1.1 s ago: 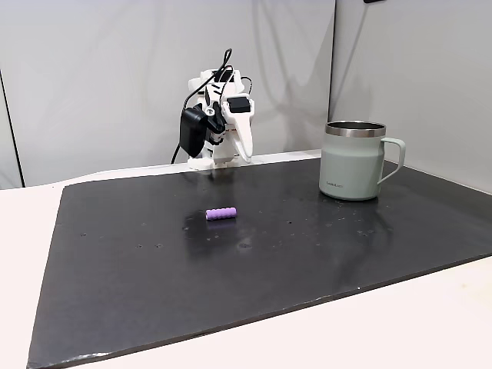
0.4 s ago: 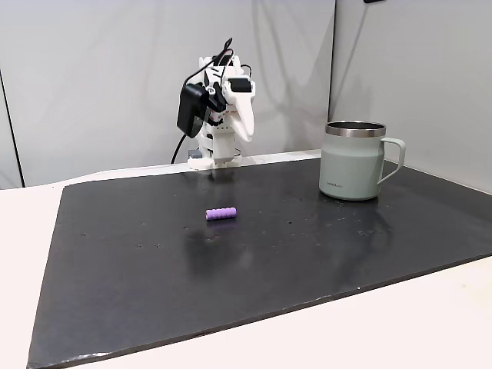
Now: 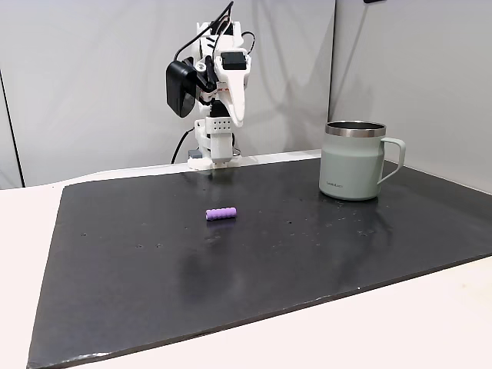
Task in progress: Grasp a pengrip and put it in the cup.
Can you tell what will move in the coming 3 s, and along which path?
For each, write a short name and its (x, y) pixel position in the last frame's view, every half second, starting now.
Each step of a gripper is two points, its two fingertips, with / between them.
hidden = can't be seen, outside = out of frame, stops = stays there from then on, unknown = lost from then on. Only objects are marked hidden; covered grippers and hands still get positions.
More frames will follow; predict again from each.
purple pen grip: (221, 214) (221, 214) (221, 214) (221, 214) (219, 208) (252, 155) (316, 117)
white robot gripper: (239, 125)/(238, 125) (231, 144)/(231, 141) (223, 185)/(223, 180) (219, 212)/(220, 204) (218, 215)/(218, 208) (253, 159)/(251, 156) (322, 118)/(312, 117)

